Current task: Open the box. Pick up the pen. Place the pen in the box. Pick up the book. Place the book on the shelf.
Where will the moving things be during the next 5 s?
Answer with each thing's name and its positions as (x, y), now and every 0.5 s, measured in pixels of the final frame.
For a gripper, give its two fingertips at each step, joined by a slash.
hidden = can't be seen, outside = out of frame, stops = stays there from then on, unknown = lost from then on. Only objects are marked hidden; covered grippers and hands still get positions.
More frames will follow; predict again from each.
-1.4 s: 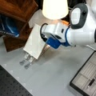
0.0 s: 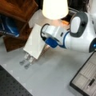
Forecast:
white book: (36, 41) (36, 41) (36, 41) (35, 40) (35, 40) (37, 40) (38, 41) (38, 41) (39, 39) (40, 35) (41, 31)
gripper: (44, 33)/(51, 40) (44, 33)/(51, 40) (45, 36)/(50, 39) (47, 38)/(47, 38) (46, 38)/(47, 38) (48, 37)/(49, 37) (48, 36)/(48, 37) (48, 36)/(48, 37) (48, 34)/(49, 35) (50, 32)/(51, 32) (51, 27)/(52, 27)

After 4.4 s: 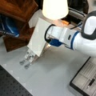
white book: (40, 36) (41, 31) (42, 27) (42, 22) (41, 14) (38, 9) (35, 5) (34, 5) (33, 4) (31, 5) (31, 6)
gripper: (50, 32)/(50, 32) (51, 28)/(52, 28) (52, 23)/(53, 24) (52, 19)/(53, 19) (53, 11)/(53, 11) (50, 5)/(51, 5) (47, 1)/(48, 2) outside outside outside outside

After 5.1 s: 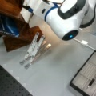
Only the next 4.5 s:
white book: (31, 6) (30, 5) (30, 5) stops
gripper: outside outside outside outside outside/(37, 1) outside/(42, 3) (43, 1)/(54, 7) (49, 6)/(62, 14) (55, 22)/(69, 30) (53, 32)/(67, 38)

